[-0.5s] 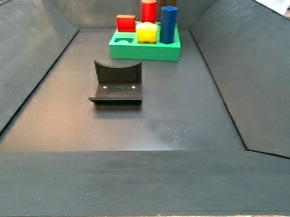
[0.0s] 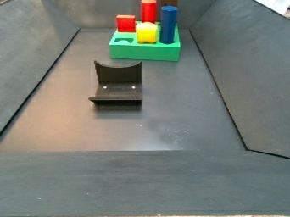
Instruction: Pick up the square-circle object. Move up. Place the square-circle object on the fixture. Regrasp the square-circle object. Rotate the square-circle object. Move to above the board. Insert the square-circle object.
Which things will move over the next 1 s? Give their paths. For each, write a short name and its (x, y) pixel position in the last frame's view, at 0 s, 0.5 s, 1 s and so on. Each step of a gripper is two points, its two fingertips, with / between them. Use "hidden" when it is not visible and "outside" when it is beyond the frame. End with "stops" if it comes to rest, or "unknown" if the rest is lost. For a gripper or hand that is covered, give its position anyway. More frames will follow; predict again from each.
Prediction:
gripper: outside outside (159, 2)/(169, 1)

